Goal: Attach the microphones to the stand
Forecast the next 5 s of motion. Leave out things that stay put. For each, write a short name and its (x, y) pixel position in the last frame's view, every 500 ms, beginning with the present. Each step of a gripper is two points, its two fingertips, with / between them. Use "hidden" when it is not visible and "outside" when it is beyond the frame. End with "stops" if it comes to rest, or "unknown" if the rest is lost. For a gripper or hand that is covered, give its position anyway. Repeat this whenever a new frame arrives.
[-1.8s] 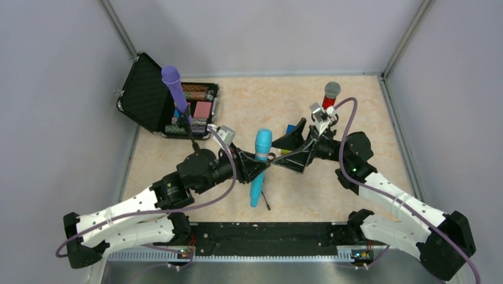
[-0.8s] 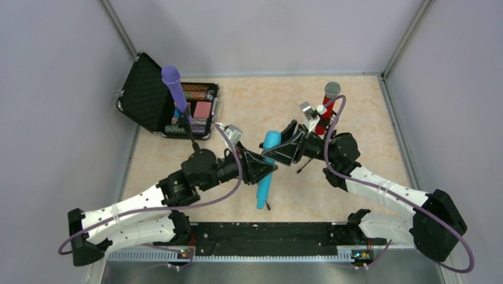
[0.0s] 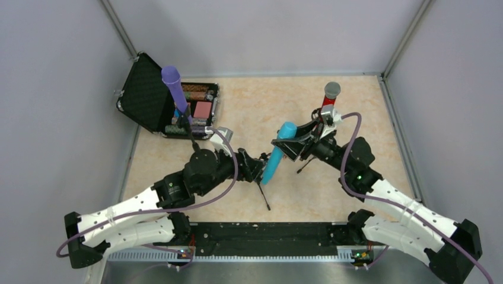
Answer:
blue microphone: (279, 151) (288, 140) (286, 131) (285, 129) (281, 131) (280, 131) stops
robot's left gripper: (248, 156)/(264, 161) (233, 157)/(251, 160) (237, 162)/(255, 165) (237, 163)/(256, 166) (237, 163)/(256, 167) (237, 163)/(256, 167) (238, 164)/(256, 167) (237, 164)/(256, 167) (234, 163)/(253, 167) (243, 162)/(259, 172) (256, 161)/(268, 173)
robot's right gripper: (273, 139)/(277, 131) (282, 129)/(289, 120) (277, 119)/(285, 110) (277, 119)/(285, 111) (273, 122)/(280, 114) (271, 123)/(278, 115) (267, 126)/(275, 117) (266, 127)/(274, 118) (262, 143)/(278, 123) (272, 150)/(287, 131) (277, 168)/(291, 152)

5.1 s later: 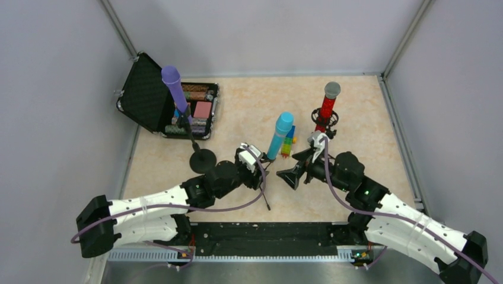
blue microphone: (280, 135) (282, 136) (283, 137) (285, 138) (289, 132) (290, 125) (290, 121) (283, 118) (278, 116) (275, 109) (271, 92)
black tripod microphone stand: (259, 177) (260, 178) (261, 179) (264, 181) (272, 182) (276, 179) (277, 176) (275, 175) (272, 171) (265, 166) (255, 154)
robot's left gripper: (256, 160)/(268, 171) (261, 155)/(269, 163) (262, 158)/(269, 164) (265, 161)/(272, 168) (273, 158)/(279, 166) (276, 151)/(282, 159) (278, 146)/(284, 155) (272, 144)/(277, 153) (267, 139)/(274, 149) (260, 136)/(267, 144) (252, 124)/(261, 129)
robot's right gripper: (277, 172)/(291, 156) (276, 178)/(289, 163) (274, 180)/(287, 165) (269, 185)/(279, 168) (266, 186)/(271, 169) (264, 178)/(266, 171) (263, 177)/(264, 173) (261, 176)/(262, 172) (261, 180)/(268, 162) (266, 178)/(274, 158) (266, 179)/(274, 160)

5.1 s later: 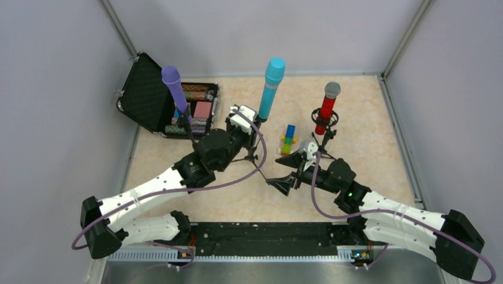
blue microphone: (270, 87) (271, 73) (270, 69) (274, 68) stops
black tripod microphone stand: (252, 151) (253, 142) (255, 138) stops
robot's left gripper: (250, 118)/(260, 123) (253, 106)/(261, 110) (253, 102)/(262, 106) (255, 99)/(266, 105) (251, 95)/(270, 104) (248, 94)/(269, 106) (241, 131)/(259, 146) (212, 153)/(234, 161) (185, 153)/(210, 153) (181, 153)/(205, 152) (179, 149)/(201, 149)
robot's right gripper: (266, 179)/(275, 160) (266, 179)/(275, 161) (266, 180)/(275, 162) (266, 180)/(275, 162) (266, 180)/(275, 163) (266, 181)/(275, 163) (271, 184)/(282, 168) (290, 183)/(308, 176) (310, 166)/(334, 167) (321, 155)/(346, 154) (329, 150)/(355, 150)

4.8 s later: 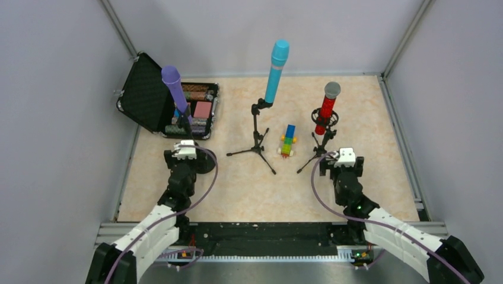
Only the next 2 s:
purple microphone: (177, 93) (177, 93) (178, 84) (185, 81) (188, 90)
robot's left gripper: (177, 151)/(200, 150) (182, 147)/(205, 148) (179, 141)/(201, 142) (176, 133)/(197, 133) (176, 138)/(198, 137)
robot's right gripper: (326, 157)/(351, 156) (332, 148)/(356, 148) (331, 139)/(355, 138) (333, 137)/(357, 138) (335, 137)/(358, 139)

